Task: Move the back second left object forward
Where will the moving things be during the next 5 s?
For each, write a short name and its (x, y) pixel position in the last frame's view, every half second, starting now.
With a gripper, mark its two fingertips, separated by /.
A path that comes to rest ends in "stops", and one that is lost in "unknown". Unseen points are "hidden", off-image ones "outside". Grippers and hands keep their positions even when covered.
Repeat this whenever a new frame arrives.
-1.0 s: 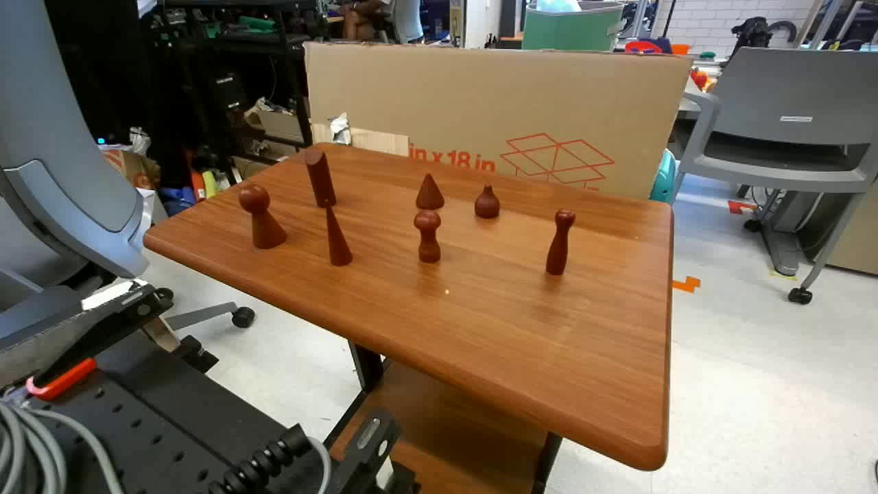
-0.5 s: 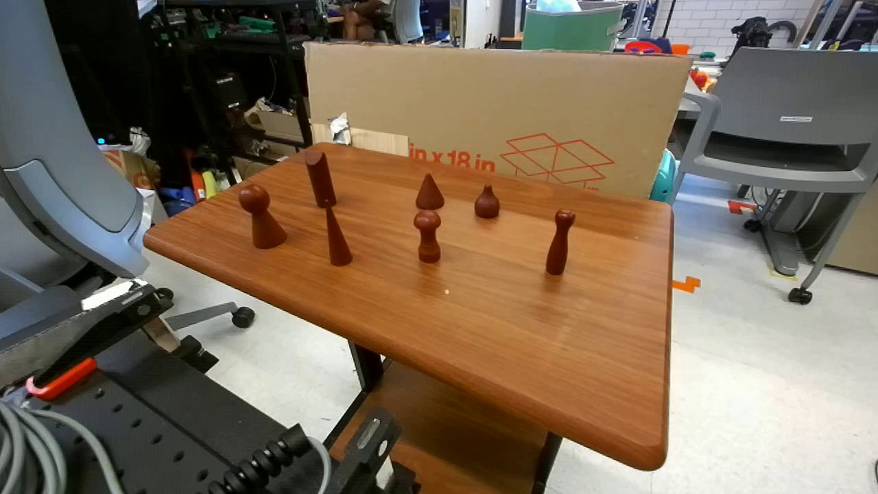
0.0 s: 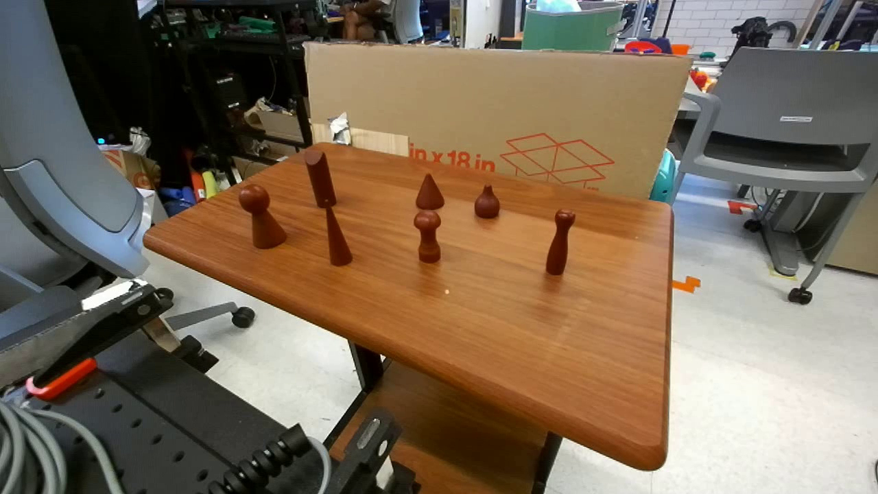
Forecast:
short wooden cone: (429, 193) (429, 193) (429, 193) (429, 193) (429, 193) (429, 193) (429, 193) (427, 190) (422, 181) (401, 171) (364, 174)
gripper: outside outside outside outside/(315, 2) (442, 97)/(363, 93) (461, 146)/(396, 140) (453, 176)/(394, 167) (439, 186)/(408, 181) (436, 182)/(422, 180) (406, 162)/(390, 160) (369, 166)/(353, 163)

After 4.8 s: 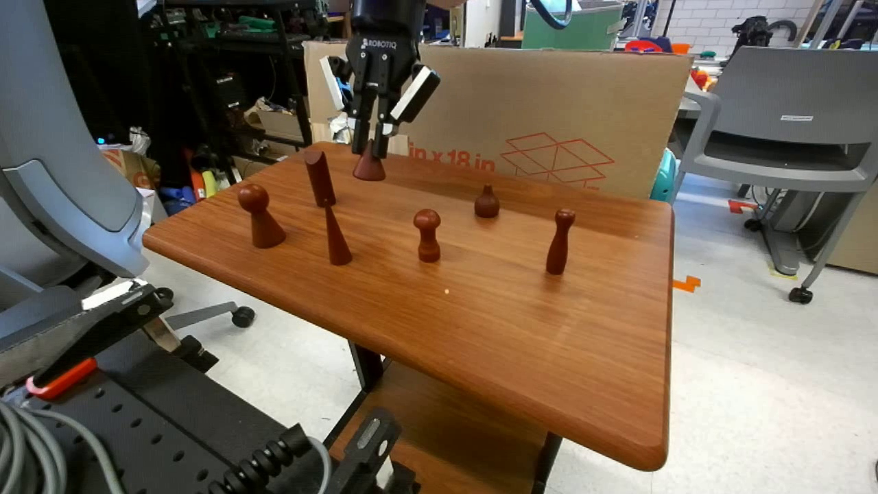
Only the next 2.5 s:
short wooden cone: (369, 163) (357, 190) (358, 201) (358, 209) stops
gripper: (379, 157)/(362, 154) (365, 186)/(349, 183) (363, 199)/(347, 197) (377, 186)/(338, 182) (371, 83)/(309, 79) (357, 59)/(291, 57)

